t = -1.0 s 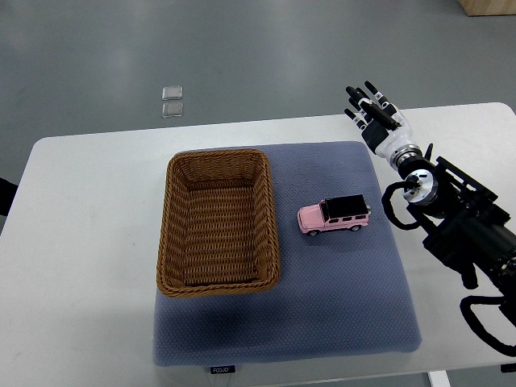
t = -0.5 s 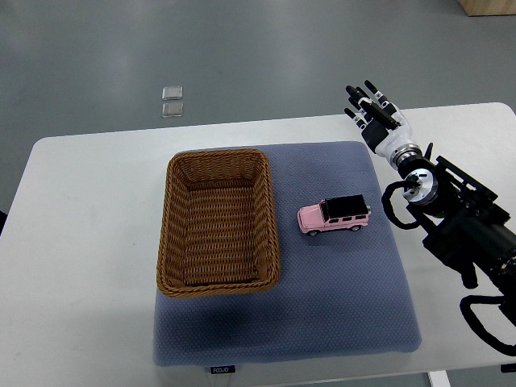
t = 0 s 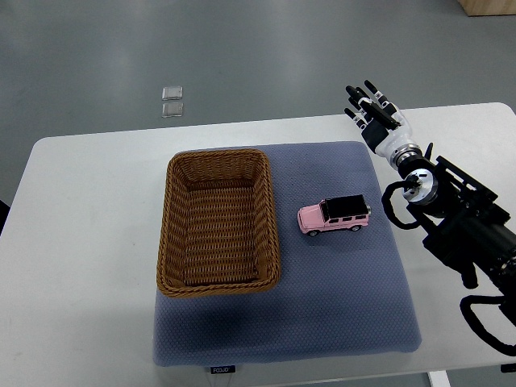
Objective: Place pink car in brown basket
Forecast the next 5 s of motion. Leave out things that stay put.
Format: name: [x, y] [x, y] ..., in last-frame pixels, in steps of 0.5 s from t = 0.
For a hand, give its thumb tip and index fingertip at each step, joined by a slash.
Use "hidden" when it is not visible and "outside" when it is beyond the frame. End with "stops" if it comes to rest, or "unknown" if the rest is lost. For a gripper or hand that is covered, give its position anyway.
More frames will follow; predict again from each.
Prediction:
pink toy car: [334, 215] [334, 215] [334, 215] [334, 215] [334, 215] [334, 215] [334, 215] [335, 213] [327, 197] [275, 171] [238, 171]
white and black robot hand: [362, 102]/[348, 89] [345, 124]/[326, 97] [329, 145]/[304, 105] [312, 166]/[281, 113] [358, 203]/[318, 167] [355, 222]/[328, 181] [360, 227]/[327, 189] [357, 226]/[333, 194] [347, 212]/[327, 178] [298, 186]/[275, 151] [262, 184]/[237, 149]

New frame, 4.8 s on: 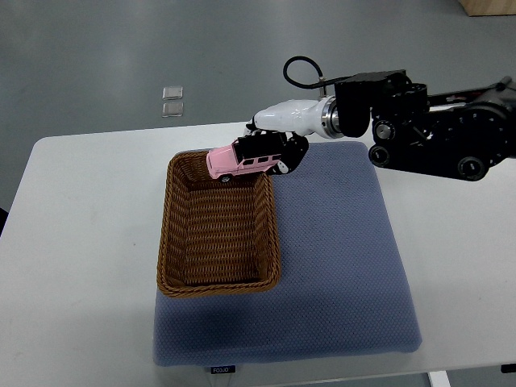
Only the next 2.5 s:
pink toy car: [246, 157] [227, 188] [214, 210] [216, 216] [218, 219] [218, 219]
white and black robot hand: [270, 172]/[246, 135] [252, 199]/[226, 166] [241, 218]/[214, 187] [245, 222]/[213, 189] [255, 196]/[227, 155] [264, 139]/[261, 91]

